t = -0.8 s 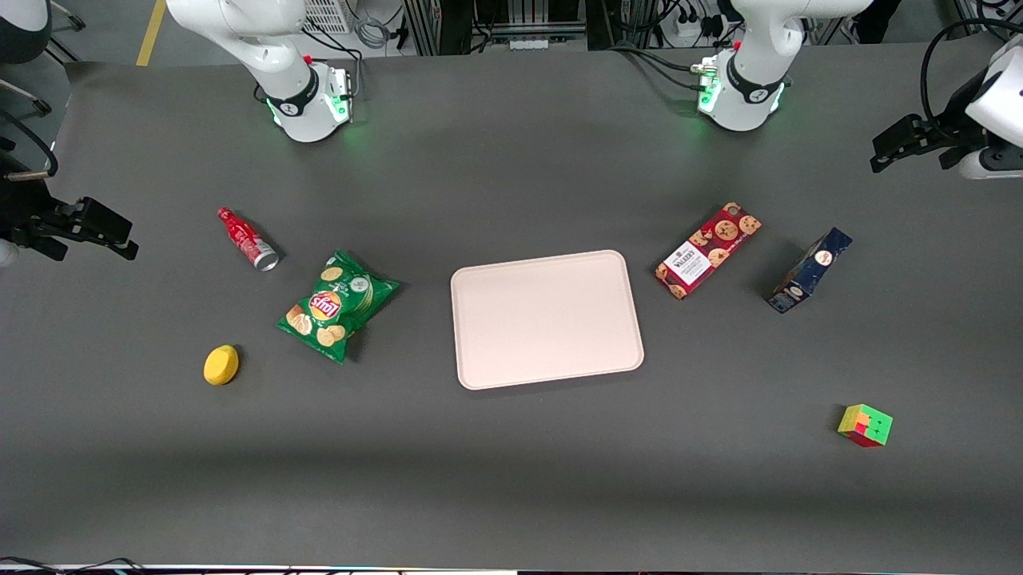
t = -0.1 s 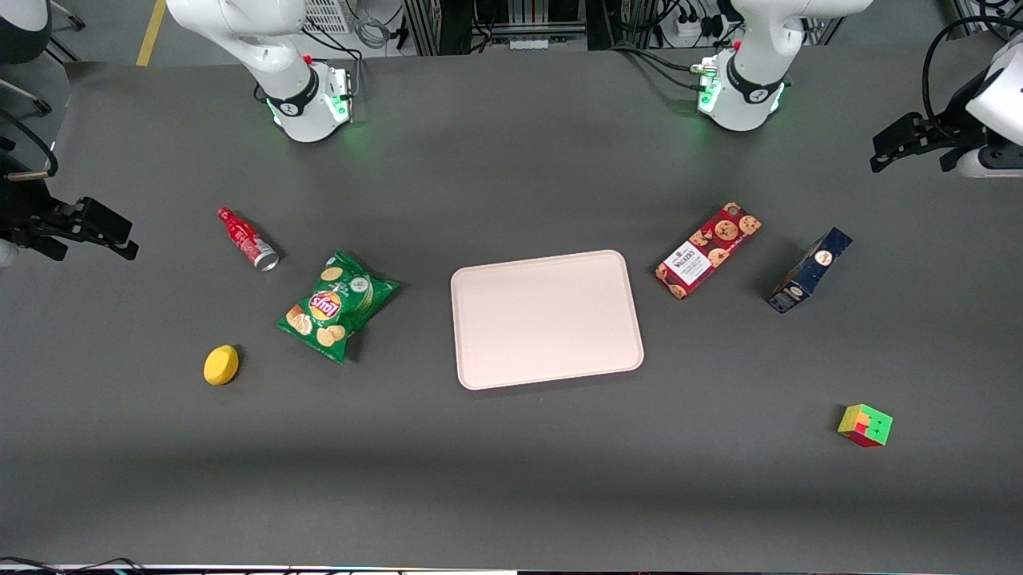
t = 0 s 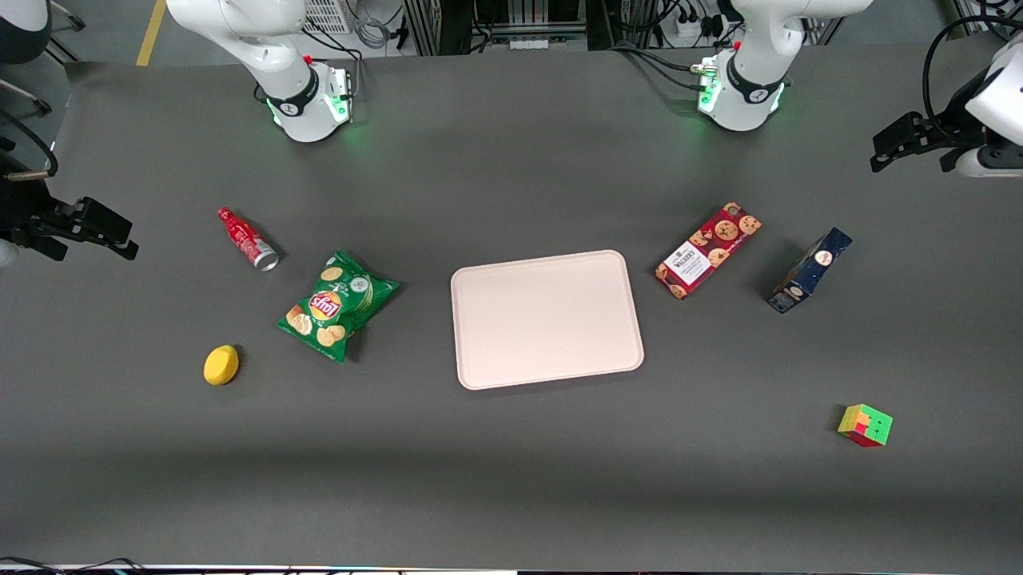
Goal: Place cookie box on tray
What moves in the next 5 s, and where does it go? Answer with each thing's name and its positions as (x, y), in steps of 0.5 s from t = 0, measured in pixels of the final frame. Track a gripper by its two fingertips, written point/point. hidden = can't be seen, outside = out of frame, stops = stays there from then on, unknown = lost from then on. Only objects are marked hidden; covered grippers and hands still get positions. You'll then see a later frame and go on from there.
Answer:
dark blue cookie box: (809, 270) (809, 270) (809, 270) (809, 270) (809, 270) (809, 270) (809, 270) (818, 267) (826, 243) (785, 216) (666, 276)
right gripper: (873, 158)/(876, 171) (873, 158)/(876, 171) (889, 125)/(889, 139) (856, 149)/(858, 165) (816, 200)/(826, 219) (801, 240)/(818, 259) (801, 256)/(817, 272) (812, 256)/(826, 271) (822, 225)/(835, 244) (784, 197)/(794, 216) (661, 266)/(676, 276)

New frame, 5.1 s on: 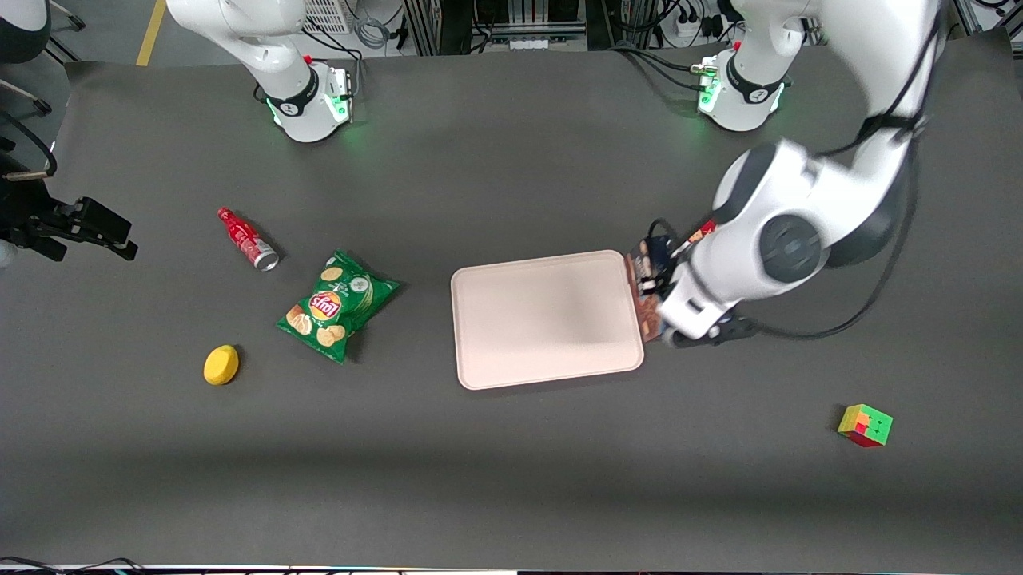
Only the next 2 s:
dark blue cookie box: (652, 289) (625, 305) stops
right gripper: (646, 281)/(662, 287) (617, 299)/(636, 297) (613, 300)/(640, 297) (709, 270)/(732, 274) (862, 153)/(867, 165)

